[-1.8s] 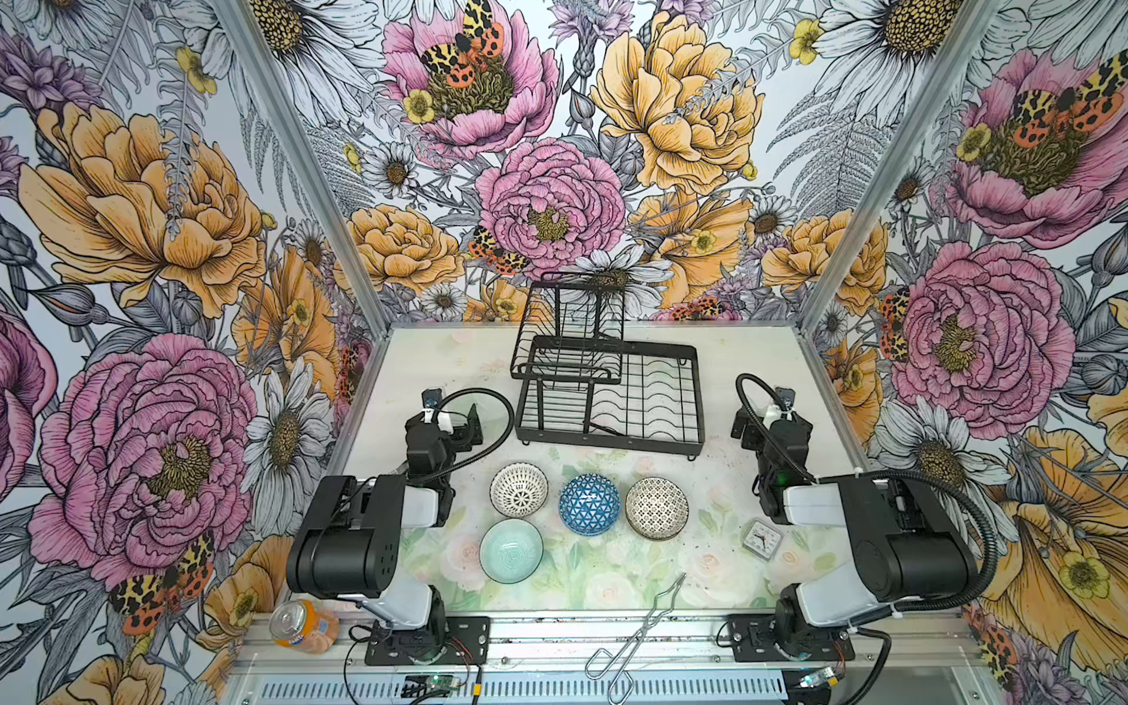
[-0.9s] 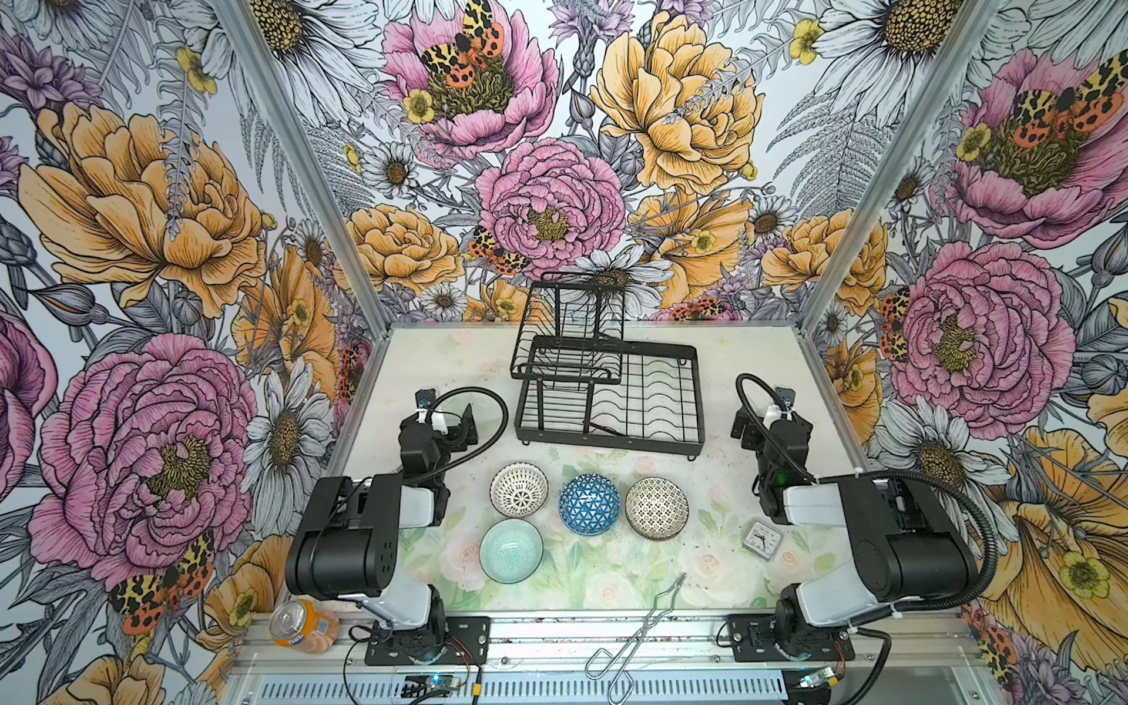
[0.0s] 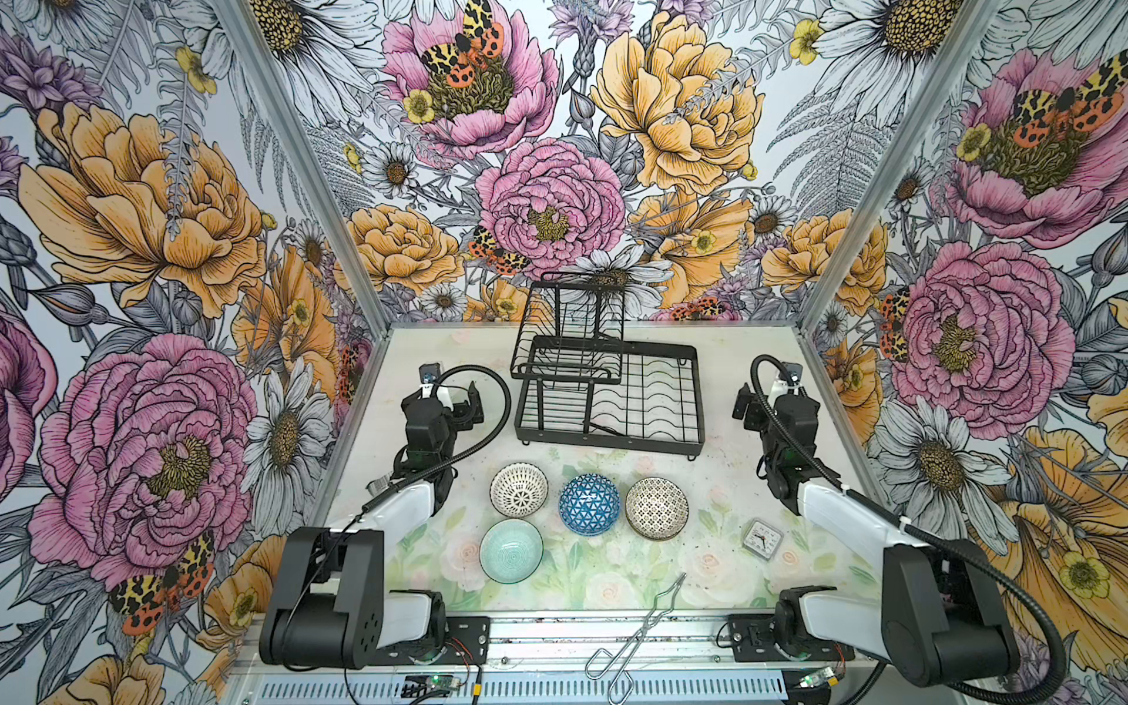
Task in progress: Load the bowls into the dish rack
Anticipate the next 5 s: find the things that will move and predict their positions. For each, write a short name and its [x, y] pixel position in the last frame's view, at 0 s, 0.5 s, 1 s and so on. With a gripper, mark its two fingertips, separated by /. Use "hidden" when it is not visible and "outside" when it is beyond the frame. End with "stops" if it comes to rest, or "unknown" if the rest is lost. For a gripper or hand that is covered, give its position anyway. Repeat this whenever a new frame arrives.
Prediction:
white patterned bowl: [518, 488] [518, 488] [518, 488] [518, 488] [518, 488] [520, 486] [521, 475] [528, 452] [582, 446] [609, 435] [616, 432]
robot's left gripper: [427, 390]/[473, 385] [440, 421]/[488, 412] [460, 470]/[506, 462] [476, 490]/[520, 485] [486, 500]/[506, 496] [495, 494]/[502, 492] [499, 488]/[503, 487] [498, 448]/[502, 447] [554, 439]/[558, 440] [593, 421]/[597, 421] [604, 415]/[607, 416]
robot's right gripper: [746, 386]/[795, 395] [707, 388]/[755, 389] [673, 404]/[717, 400] [653, 416]/[695, 408] [651, 415]/[693, 406] [652, 414]/[693, 406] [653, 416]/[695, 407] [656, 412]/[698, 403] [633, 433]/[672, 422] [621, 433]/[664, 427] [625, 429]/[652, 427]

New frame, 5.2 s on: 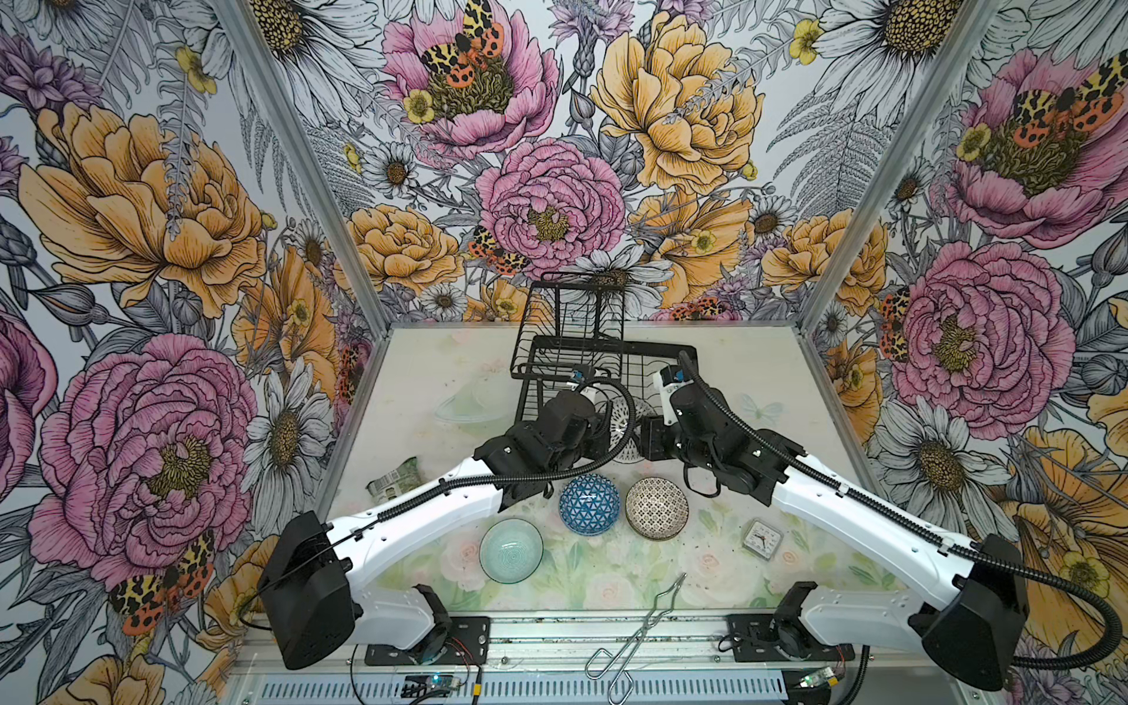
white patterned bowl: [619, 432] [623, 434] [633, 433] [651, 425] [660, 405] [662, 391] [654, 382] [647, 372] [630, 366] [618, 363] [612, 361]
robot's left gripper: [603, 418]/[607, 419] [606, 421]/[610, 422] [582, 412]/[627, 426] [553, 413]/[599, 424] [544, 412]/[589, 421] [542, 411]/[586, 420] stops
robot's right gripper: [628, 427]/[650, 426] [638, 426]/[646, 425] [643, 426]/[651, 425] [663, 416]/[671, 414] [673, 392]/[680, 385] [682, 372]/[685, 367] [669, 355]/[671, 350] [645, 351]/[647, 346] [631, 340]/[633, 335] [621, 338]/[623, 333] [618, 341]/[621, 336]

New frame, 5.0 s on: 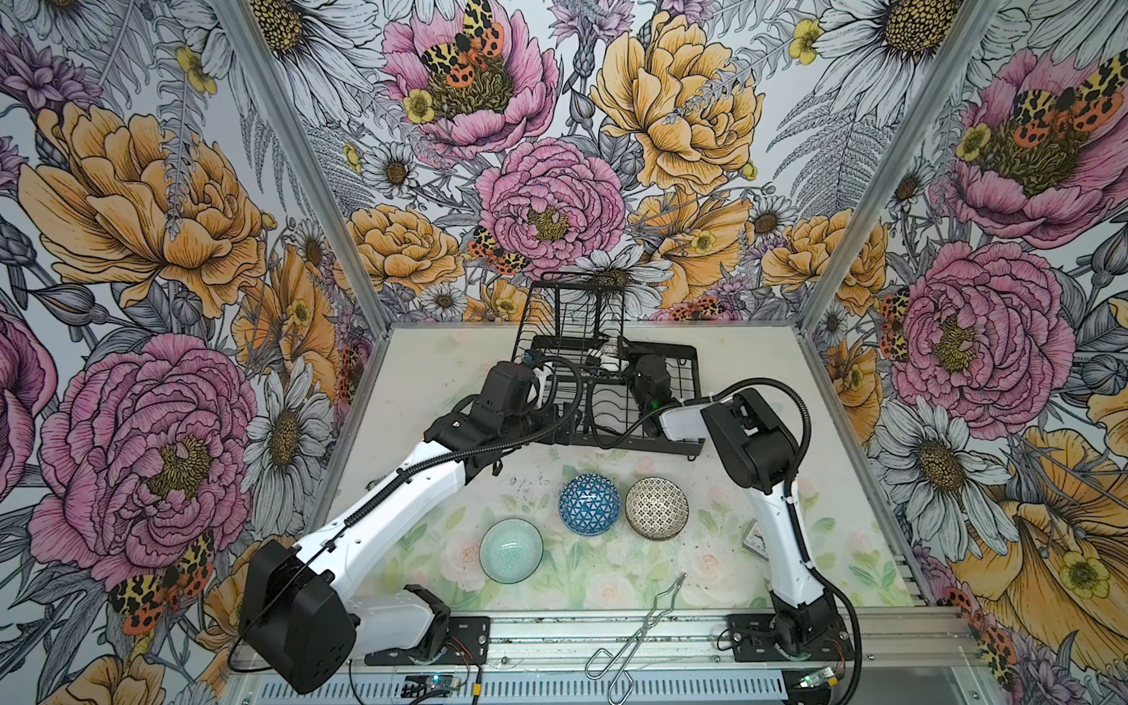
robot's left gripper: [537, 409]/[580, 416] [534, 407]/[578, 413] [534, 408]/[578, 414] [533, 411]/[577, 417] [532, 413]/[576, 418] [529, 411]/[573, 416] [525, 408]/[569, 414] [522, 414]/[567, 422] [538, 451]/[580, 467] [559, 482]/[586, 497] [568, 486]/[579, 492]
robot's right gripper: [618, 341]/[621, 336] [616, 342]/[619, 337] [615, 344]/[618, 339] [615, 345]/[618, 339] [616, 354]/[627, 332] [632, 363]/[649, 331] [662, 381]/[684, 349] [671, 394]/[716, 366] [654, 415]/[701, 398] [650, 392]/[695, 383] [648, 397]/[693, 387]

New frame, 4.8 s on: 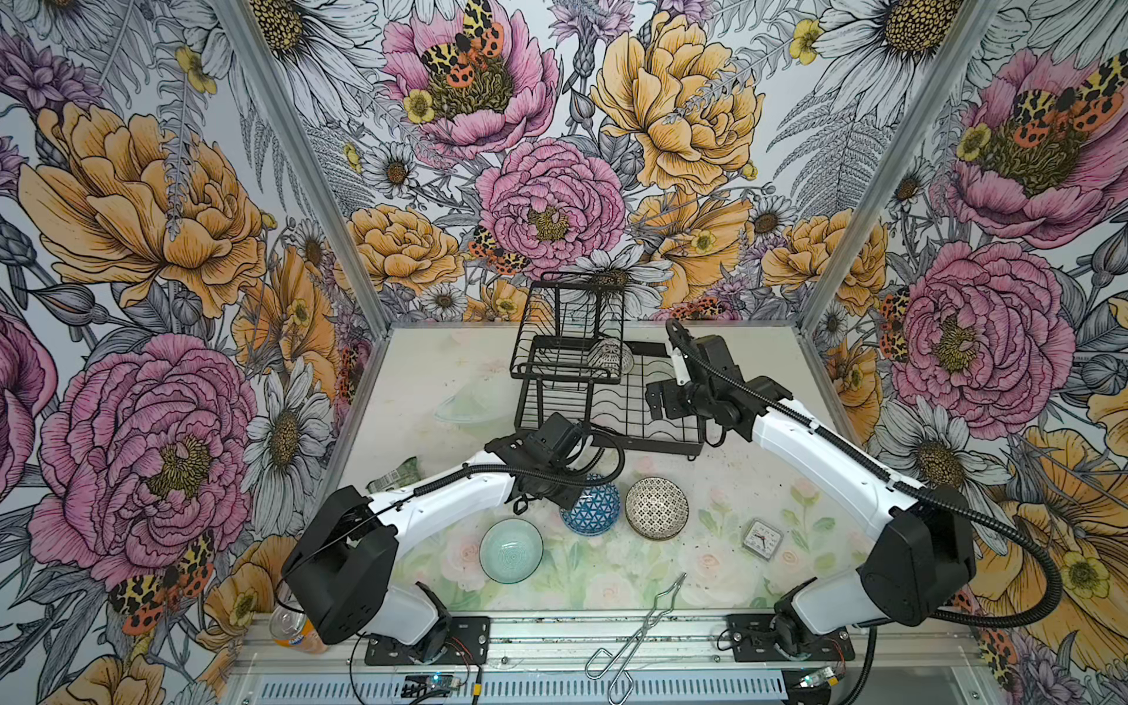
mint green bowl: [511, 550] [511, 550] [511, 550] [511, 550] [511, 550] [511, 553] [511, 553] [511, 553] [516, 547] [526, 520] [571, 458]
robot's left gripper: [567, 485]/[580, 493] [568, 485]/[576, 489] [568, 485]/[570, 486] [567, 486]/[567, 486] [499, 490]/[543, 492] [485, 531]/[533, 524] [466, 543]/[510, 527] [475, 556]/[501, 547] [493, 553]/[498, 551] [497, 526]/[502, 525] [539, 442]/[543, 442]

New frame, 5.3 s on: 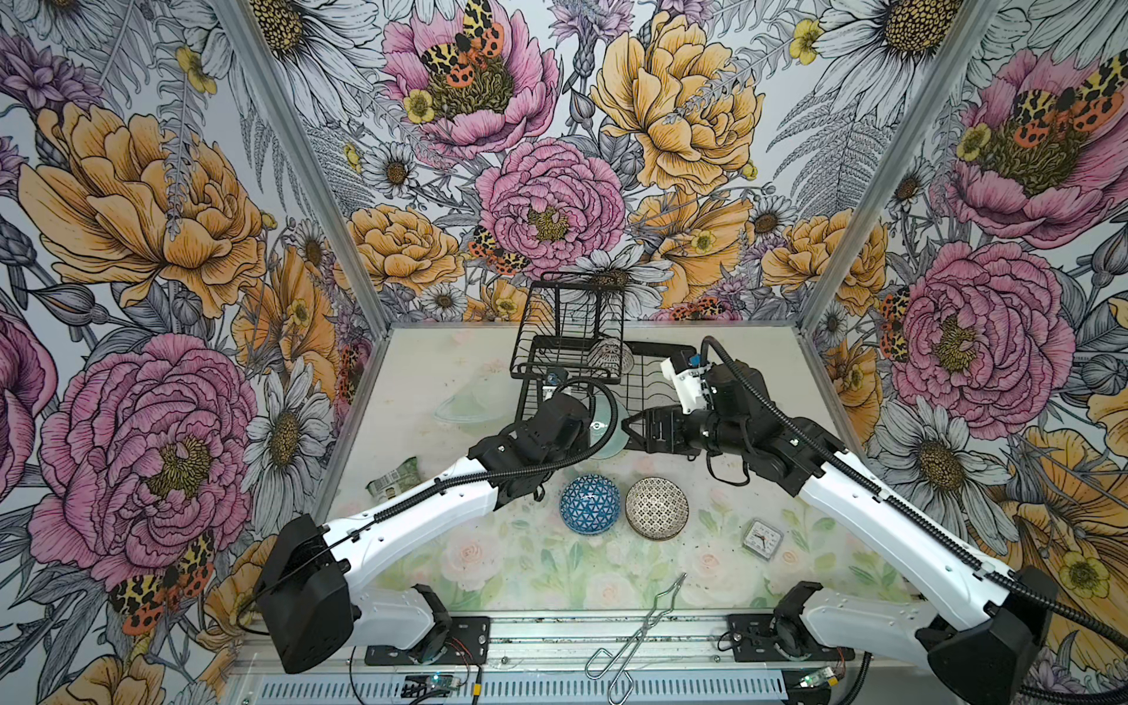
mint green bowl: [596, 425] [612, 419] [623, 418] [634, 419] [652, 408] [666, 393] [671, 375] [670, 364] stops
robot's left gripper: [573, 420]/[577, 420] [599, 417]/[603, 418] [609, 413]/[613, 414] [614, 412]/[618, 413] [584, 400]/[629, 413] [576, 406]/[620, 422] stops
robot's right gripper: [624, 423]/[661, 417] [630, 417]/[659, 419] [637, 417]/[653, 419] [649, 419]/[655, 419] [669, 410]/[675, 409] [687, 368]/[693, 364] [697, 345]/[702, 341] [682, 336]/[686, 332] [674, 341]/[677, 337] stops

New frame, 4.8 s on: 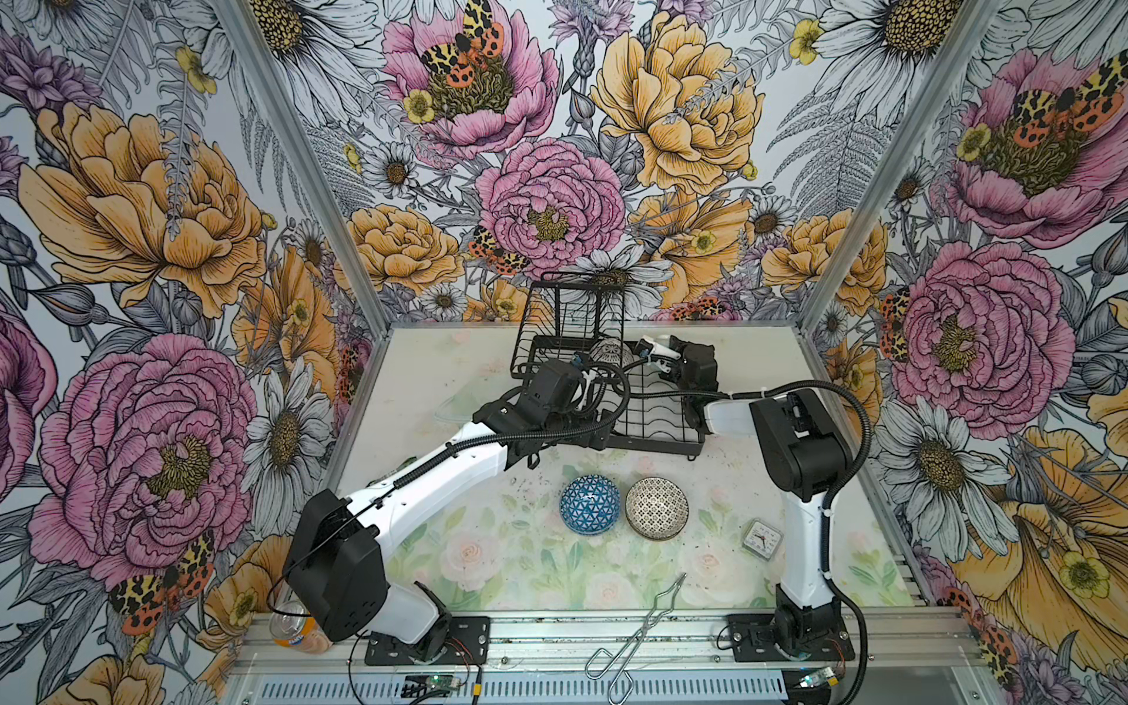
robot's left gripper: [570, 410]/[613, 424] [570, 410]/[613, 424] [570, 409]/[613, 424] [565, 409]/[608, 422] [543, 439]/[588, 449] [542, 460]/[585, 471] [558, 499]/[594, 508] [560, 519]/[583, 524] [554, 521]/[571, 523] [561, 519]/[571, 520] [566, 517]/[568, 517]
robot's right gripper: [673, 340]/[676, 336] [672, 344]/[675, 339] [671, 346]/[675, 340] [669, 348]/[693, 317] [660, 382]/[696, 350] [643, 425]/[689, 403] [657, 428]/[706, 414] [668, 428]/[718, 417] [675, 432]/[724, 421] stops

